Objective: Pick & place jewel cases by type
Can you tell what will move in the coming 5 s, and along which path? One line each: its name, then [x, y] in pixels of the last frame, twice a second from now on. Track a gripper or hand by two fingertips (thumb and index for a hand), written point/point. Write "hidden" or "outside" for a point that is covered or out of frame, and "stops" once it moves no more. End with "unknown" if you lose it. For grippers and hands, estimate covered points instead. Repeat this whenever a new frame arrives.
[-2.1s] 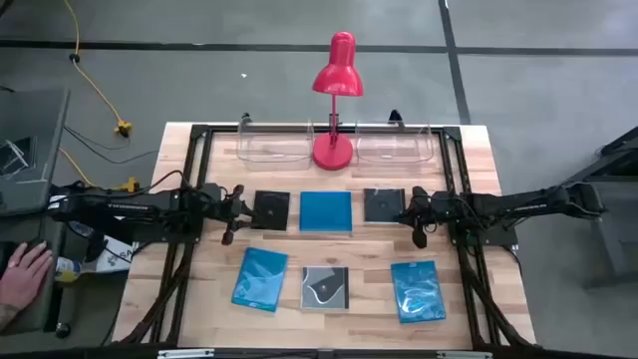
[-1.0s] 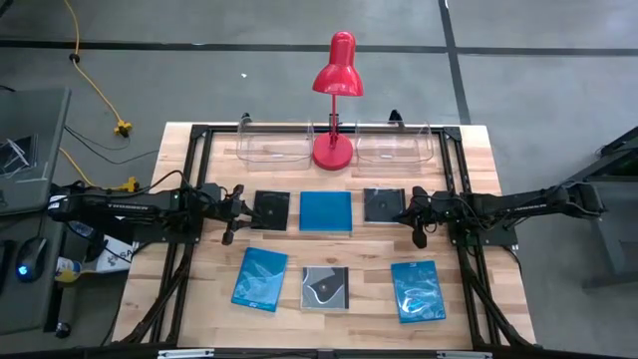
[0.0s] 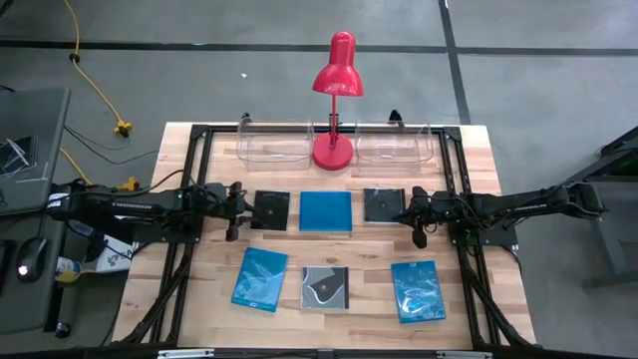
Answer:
robot's left gripper: [259, 213]/[259, 220] [259, 214]/[258, 220] [259, 214]/[258, 220] [259, 208]/[259, 214] [259, 207]/[259, 214] [263, 203]/[264, 210] [274, 188]/[274, 195] [273, 180]/[272, 188] [273, 178]/[273, 186] [273, 178]/[273, 185] [272, 168]/[273, 174]
robot's right gripper: [392, 220]/[392, 220] [392, 220]/[392, 220] [392, 220]/[392, 220] [392, 220]/[392, 220] [392, 211]/[392, 211] [391, 206]/[391, 206] [388, 195]/[388, 195] [388, 189]/[388, 189] [389, 187]/[389, 187] [392, 174]/[392, 172] [388, 164]/[392, 158]

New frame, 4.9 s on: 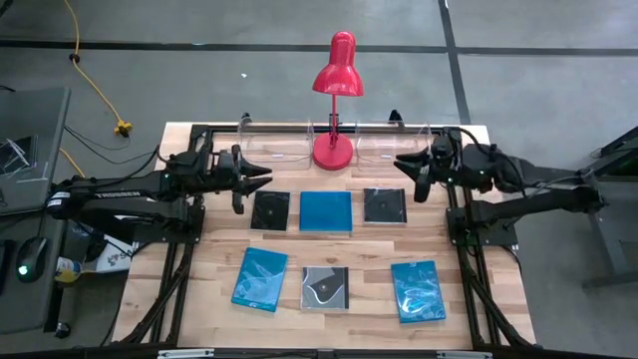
robot's left gripper: [273, 172]/[273, 178] [278, 178]/[280, 184] [289, 195]/[296, 202] [295, 200]/[303, 207] [297, 203]/[306, 209] [297, 207]/[307, 213] [303, 213]/[312, 217] stops
robot's right gripper: [391, 164]/[394, 159] [369, 182]/[375, 174] [357, 196]/[367, 190] [355, 208]/[365, 203] [349, 211]/[360, 206] [349, 221]/[359, 218] [346, 222]/[356, 220] [345, 222]/[355, 220] [344, 221]/[354, 219] [340, 219]/[350, 216] [330, 208]/[338, 206]

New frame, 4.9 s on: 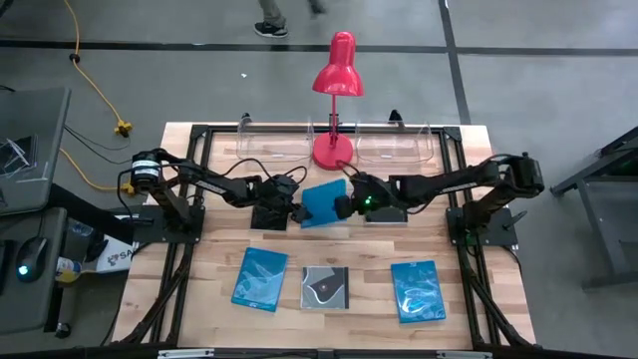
blue plastic disc case: [324, 203] [325, 202] [325, 202] [325, 202] [325, 202] [327, 203] [334, 197] [339, 187] [338, 181] [335, 176] [322, 175]
robot's left gripper: [302, 213]/[312, 219] [304, 212]/[314, 218] [304, 212]/[314, 218] [304, 212]/[314, 219] [306, 206]/[313, 217] [308, 203]/[314, 215] [311, 207]/[315, 220] [309, 195]/[312, 207] [290, 162]/[290, 180] [288, 161]/[282, 179] [290, 161]/[283, 178]
robot's right gripper: [333, 209]/[341, 207] [332, 207]/[340, 205] [335, 208]/[341, 207] [336, 208]/[340, 207] [338, 211]/[339, 210] [339, 216]/[340, 215] [348, 210]/[348, 209] [355, 202]/[355, 202] [357, 198]/[358, 197] [352, 193]/[352, 192] [338, 190]/[338, 189]

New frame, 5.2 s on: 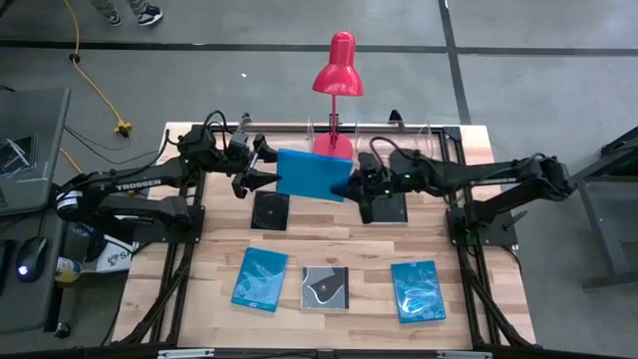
blue plastic disc case: [313, 176] [303, 170] [304, 173] [304, 173] [304, 173] [298, 165] [268, 124] [183, 43] [109, 19] [154, 52] [243, 150]
robot's left gripper: [289, 160]/[282, 178] [289, 168]/[284, 181] [288, 171]/[287, 175] [288, 171]/[287, 172] [288, 171]/[288, 171] [286, 169]/[286, 170] [259, 134]/[259, 135] [161, 51]/[162, 52] [101, 6]/[102, 8] [152, 76]/[153, 79] [226, 142]/[226, 144]
robot's right gripper: [329, 191]/[329, 189] [322, 186]/[322, 185] [323, 187]/[323, 186] [323, 187]/[323, 184] [334, 174]/[335, 168] [371, 144]/[373, 138] [364, 152]/[367, 146] [357, 157]/[360, 151] [353, 162]/[356, 156] stops

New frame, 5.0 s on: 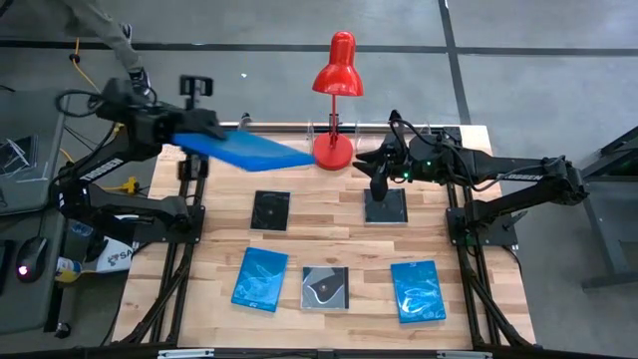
blue plastic disc case: [243, 150] [280, 134] [274, 136] [272, 141] [274, 137] [272, 124] [274, 129] [276, 134] stops
human hand: outside outside outside outside outside [179, 349]/[170, 341] [194, 332]/[189, 320] [206, 319]/[203, 304] [204, 321]/[195, 306] stops
robot's left gripper: [226, 142]/[226, 144] [262, 132]/[262, 133] [256, 135]/[256, 136] [259, 142]/[258, 143] [272, 140]/[271, 140] [257, 119]/[257, 120] [266, 125]/[266, 126] [268, 128]/[267, 128] [272, 127]/[270, 129] [274, 130]/[269, 134] [268, 127]/[263, 130]

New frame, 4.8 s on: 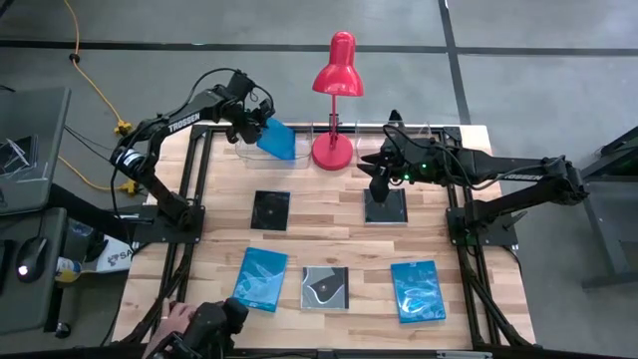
human hand: [202, 321]/[196, 306] [202, 322]/[197, 307] [200, 325]/[192, 310] [196, 330]/[187, 318] outside outside outside outside outside outside outside
robot's left gripper: [268, 127]/[263, 130] [268, 126]/[263, 131] [274, 120]/[261, 135] [269, 110]/[258, 130] [273, 84]/[271, 109] [272, 98]/[271, 111] [264, 133]/[262, 140] [246, 168]/[247, 174] [236, 182]/[237, 187] [235, 189]/[236, 193] [248, 208]/[250, 210]
robot's right gripper: [357, 166]/[360, 160] [358, 163]/[362, 158] [359, 163]/[363, 157] [360, 164]/[364, 158] [361, 164]/[364, 158] [361, 165]/[365, 159] [362, 166]/[366, 160] [363, 166]/[367, 161] [367, 169]/[371, 164] [367, 176]/[372, 172] [345, 191]/[350, 188]

